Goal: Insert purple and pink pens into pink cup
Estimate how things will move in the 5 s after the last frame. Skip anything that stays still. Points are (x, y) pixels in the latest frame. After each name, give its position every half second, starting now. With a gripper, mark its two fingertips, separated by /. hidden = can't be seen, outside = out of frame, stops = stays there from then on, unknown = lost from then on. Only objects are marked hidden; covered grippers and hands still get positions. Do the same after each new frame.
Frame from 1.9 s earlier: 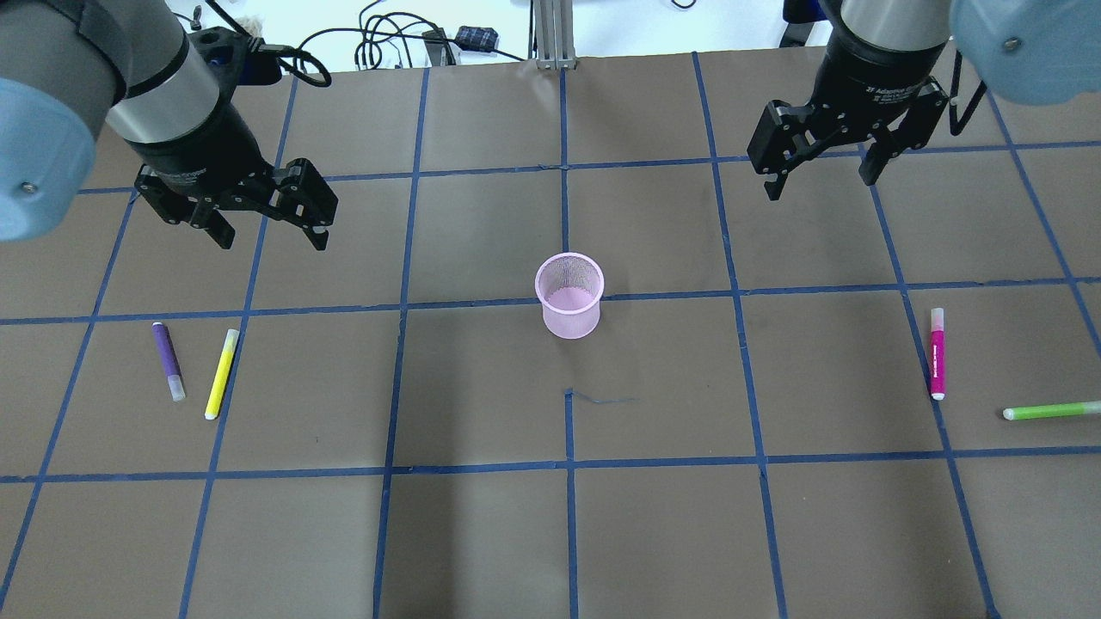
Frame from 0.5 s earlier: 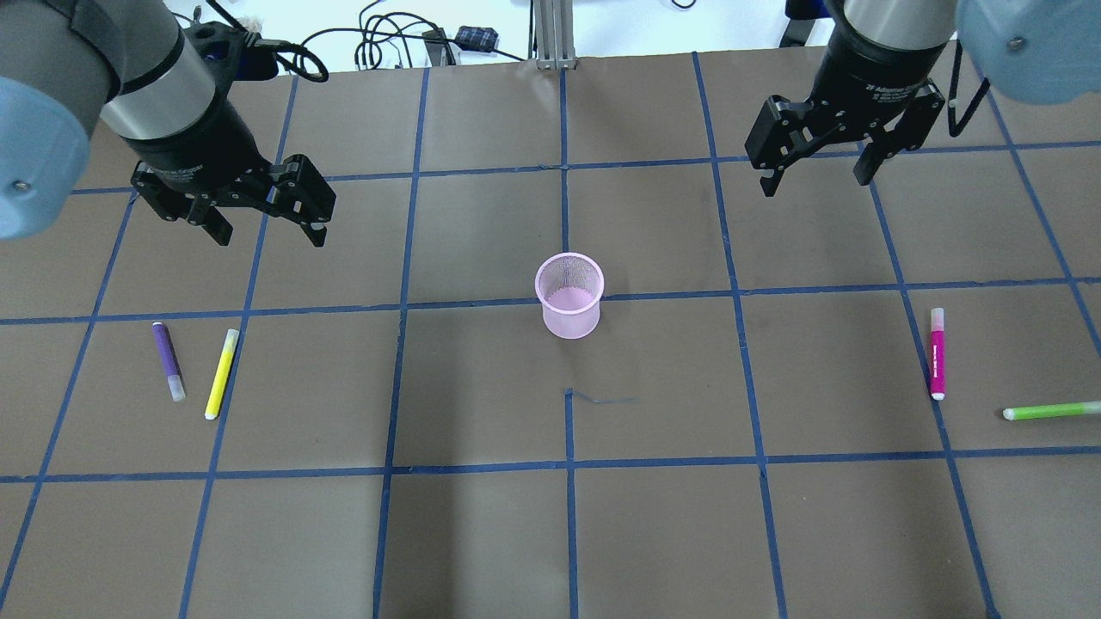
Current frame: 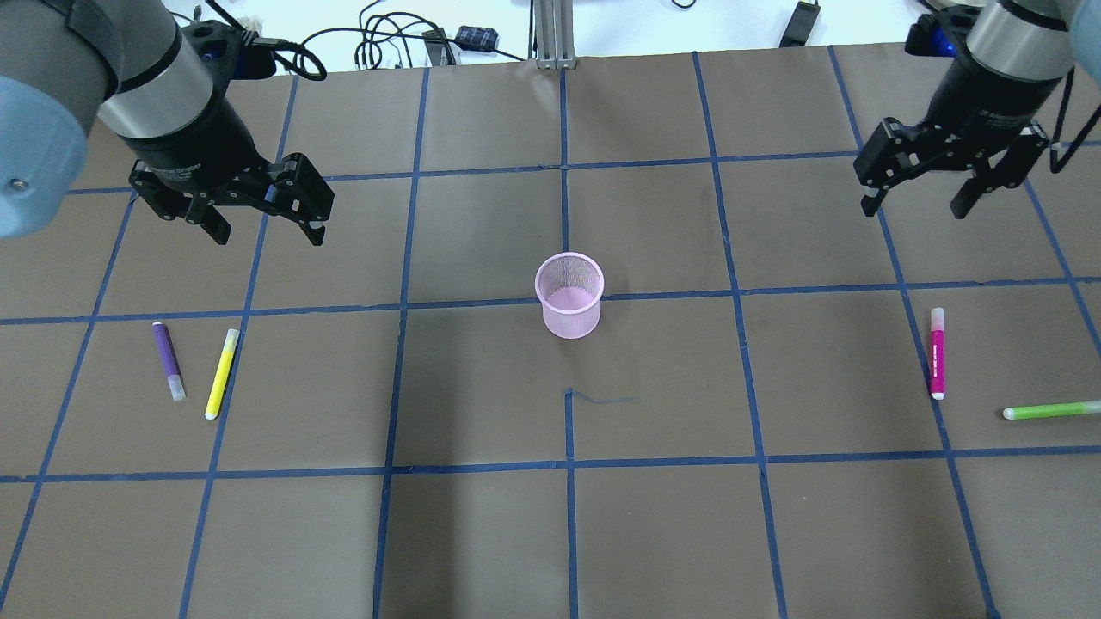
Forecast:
pink pen: (938, 354) (938, 354) (938, 354) (938, 354) (943, 355) (949, 355) (956, 353) (953, 334) (899, 317) (691, 273) (601, 247)
purple pen: (169, 361) (169, 361) (169, 361) (169, 361) (169, 361) (169, 361) (169, 361) (169, 361) (168, 360) (165, 351) (134, 308)
robot's left gripper: (232, 239)/(318, 239) (190, 232)/(273, 227) (109, 254)/(186, 237) (52, 300)/(122, 271) (76, 320)/(138, 291) (109, 332)/(166, 303) (129, 338)/(178, 311) (145, 337)/(176, 320) (152, 337)/(174, 325) (154, 327)/(163, 322) (113, 275)/(124, 270)
robot's right gripper: (873, 215)/(956, 218) (936, 310)/(1008, 320) (938, 365)/(1010, 376) (928, 363)/(998, 378) (916, 364)/(982, 376) (929, 370)/(966, 376) (949, 370)/(963, 372) (949, 351)/(964, 353) (862, 321)/(876, 324) (687, 287)/(701, 293) (582, 254)/(593, 263)

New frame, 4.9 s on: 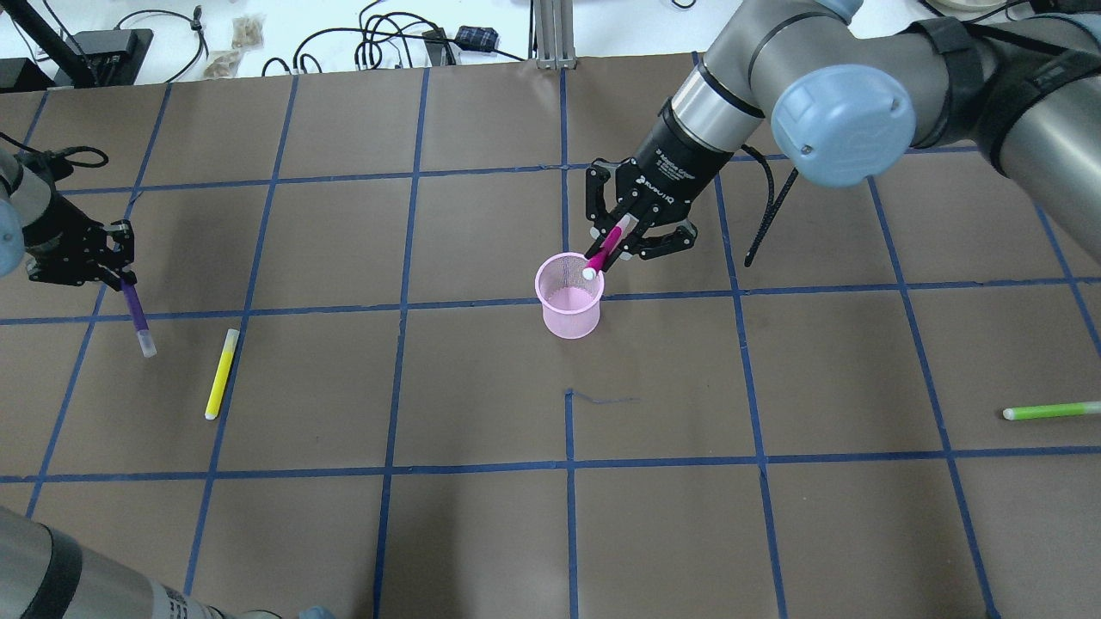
pink pen: (607, 248) (565, 246) (555, 257) (549, 270) (559, 280) (572, 293) stops
purple pen: (138, 315) (111, 271) (112, 262) (115, 256) (115, 256) (116, 252) (132, 231) (198, 185) (347, 163) (456, 183) (518, 211)
robot's left gripper: (122, 285)/(132, 280) (93, 231)/(105, 227) (98, 218)/(112, 216) (101, 219)/(115, 216) (102, 218)/(115, 215) (102, 216)/(115, 213) (108, 199)/(122, 197) (196, 131)/(209, 129) (332, 116)/(344, 113) (435, 127)/(446, 122) (496, 165)/(507, 159)
robot's right gripper: (590, 257)/(601, 266) (540, 249)/(549, 259) (517, 265)/(526, 276) (525, 273)/(532, 284) (528, 278)/(536, 290) (546, 268)/(567, 296) (605, 226)/(649, 261) (734, 187)/(810, 204) (786, 179)/(871, 169) (762, 168)/(848, 160) (764, 162)/(852, 154)

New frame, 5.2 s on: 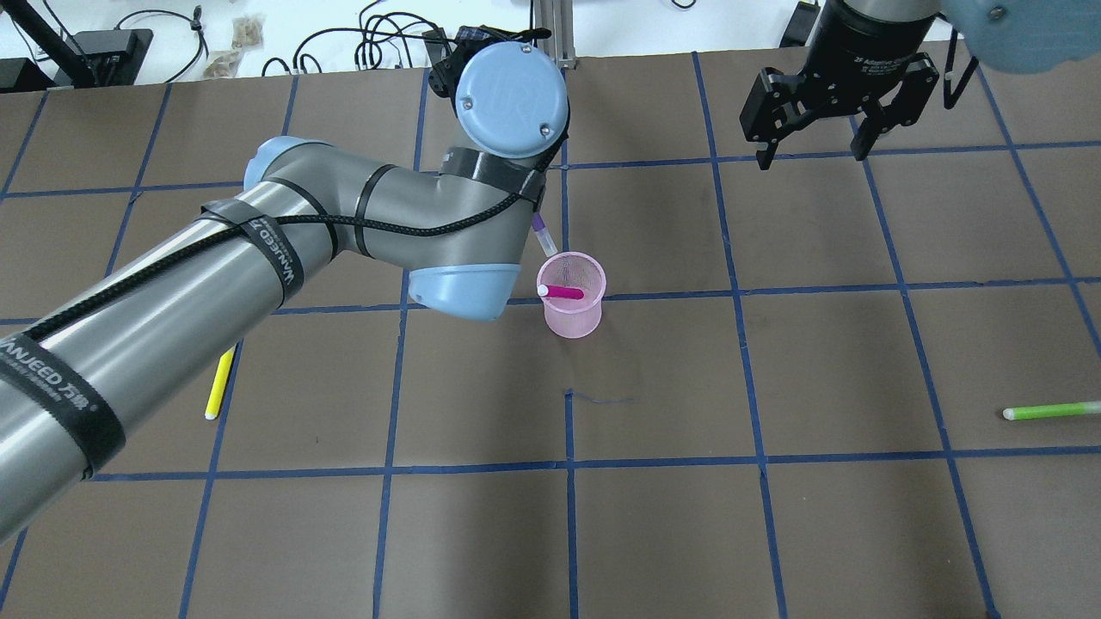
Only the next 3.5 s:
purple pen: (535, 224) (564, 260) hidden hidden (580, 282) stops
robot's left gripper: (515, 175)/(526, 169) (530, 209)/(541, 203) (543, 229)/(554, 224) (543, 238)/(564, 229) (524, 231)/(584, 205) (474, 187)/(545, 173) (353, 166)/(431, 160) (255, 204)/(336, 202)

